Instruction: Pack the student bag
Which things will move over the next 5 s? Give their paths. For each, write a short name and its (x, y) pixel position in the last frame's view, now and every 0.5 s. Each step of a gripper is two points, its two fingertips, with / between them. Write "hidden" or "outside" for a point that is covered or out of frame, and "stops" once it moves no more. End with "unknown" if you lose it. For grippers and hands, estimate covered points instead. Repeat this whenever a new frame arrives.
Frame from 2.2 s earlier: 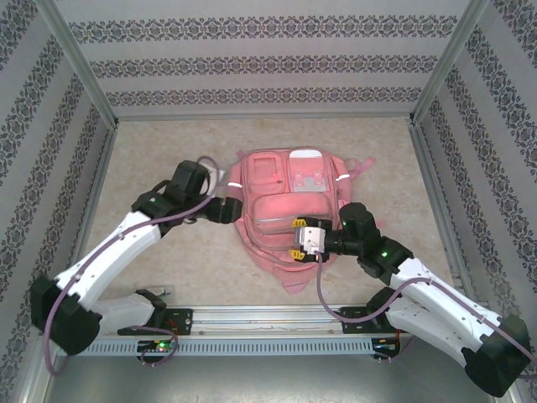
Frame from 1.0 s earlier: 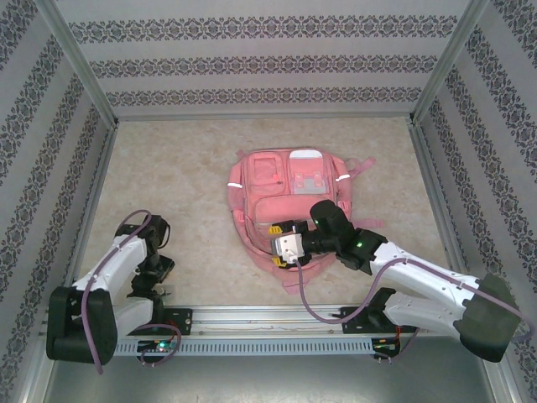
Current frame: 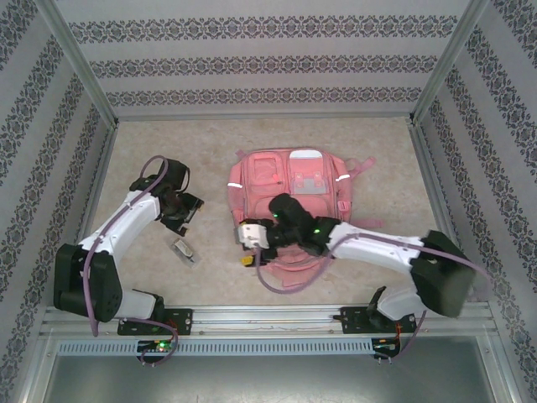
small clear plastic case: (185, 252) hidden hidden hidden (282, 177) (343, 172) (335, 183) (307, 205) (292, 216) (295, 209) (296, 206)
robot's left gripper: (188, 228)/(199, 211) (126, 234)/(139, 208) (137, 245)/(153, 220) (153, 228)/(172, 211) (231, 201)/(249, 209) (272, 226)/(276, 248) (286, 216)/(286, 217) (281, 190)/(281, 191) (283, 192)/(283, 192) stops
robot's right gripper: (240, 259)/(237, 236) (176, 251)/(188, 231) (178, 258)/(188, 242) (197, 261)/(203, 250) (289, 182)/(300, 178) (340, 182)/(351, 183) (336, 190)/(346, 190) (302, 230)/(308, 221) (295, 215)/(300, 203) (305, 209)/(310, 200) (295, 224)/(296, 225)

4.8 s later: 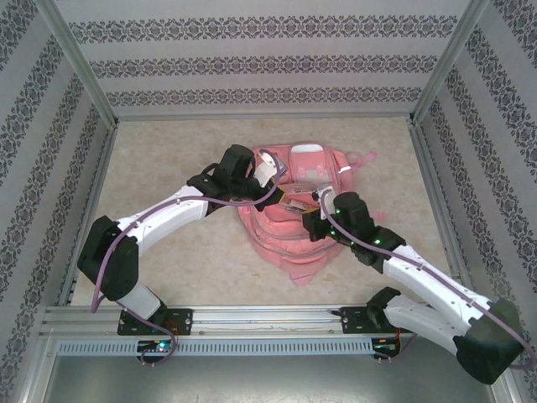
pink backpack: (294, 204) (295, 202) (291, 196) (288, 192) (283, 191) (282, 191) (279, 194) (267, 206) (256, 214) stops
small clear plastic case: (295, 207) (297, 204) (296, 199) (294, 190) hidden hidden hidden hidden hidden hidden hidden
robot's left gripper: (284, 193)/(285, 193) (285, 194)/(286, 194) (286, 195)/(286, 195) (284, 196)/(284, 196) (283, 193)/(287, 196) (268, 180)/(281, 190) (262, 185)/(273, 192) (247, 225)/(259, 231) (258, 229)/(261, 247) (268, 232)/(267, 248) (281, 228)/(281, 228)
robot's right gripper: (302, 215)/(303, 215) (298, 218)/(300, 219) (305, 206)/(309, 208) (302, 196)/(302, 196) (297, 188)/(300, 189) (331, 195)/(339, 199) (324, 198)/(330, 200) (306, 190)/(309, 192) (315, 185)/(322, 188) (322, 199)/(330, 202) (295, 225)/(306, 226)

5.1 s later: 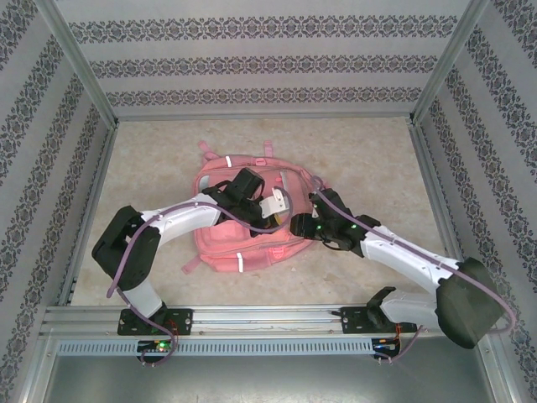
pink backpack: (255, 212) (254, 212) (255, 212) (255, 211) (252, 203) (270, 186) (277, 193) (275, 195) (269, 193) (260, 190) (256, 190)
robot's left gripper: (281, 227)/(281, 228) (278, 227)/(278, 227) (280, 226)/(280, 226) (279, 225)/(279, 225) (271, 222)/(271, 223) (229, 183)/(246, 200) (229, 203)/(252, 193) (245, 209)/(245, 209) (235, 201)/(236, 200) (222, 185)/(232, 183) (206, 208)/(228, 194)
robot's right gripper: (293, 225)/(304, 227) (289, 227)/(296, 228) (284, 232)/(293, 232) (291, 230)/(291, 230) (307, 218)/(307, 218) (277, 229)/(277, 229) (263, 230)/(264, 230) (254, 230)/(254, 230) (286, 213)/(286, 213) (279, 221)/(279, 221) (249, 231)/(249, 231)

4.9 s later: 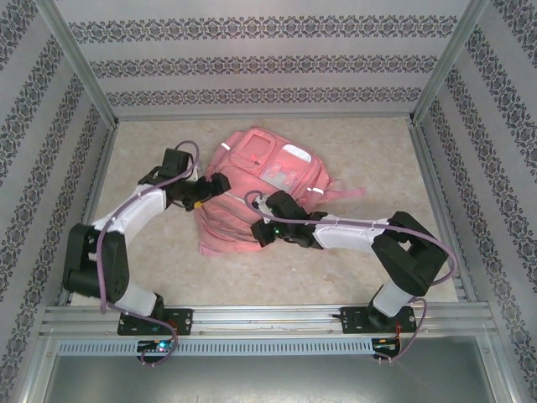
pink backpack: (256, 190) (256, 190) (256, 189) (253, 185) (253, 184) (253, 184) (268, 193) stops
robot's left gripper: (206, 200)/(229, 189) (224, 209)/(228, 206) (222, 201)/(223, 201) (224, 198)/(229, 197) (209, 191)/(224, 190) (193, 199)/(219, 196) (211, 218)/(237, 217) (162, 185)/(195, 189) (161, 188)/(190, 190) (166, 191)/(193, 194) (162, 188)/(190, 190)
robot's right gripper: (253, 230)/(253, 230) (242, 232)/(242, 232) (267, 220)/(267, 220) (275, 208)/(281, 206) (300, 198)/(312, 194) (302, 193)/(316, 196) (319, 181)/(347, 184) (357, 194)/(390, 197) (360, 206)/(390, 210) (351, 186)/(378, 188) (348, 181)/(376, 182)

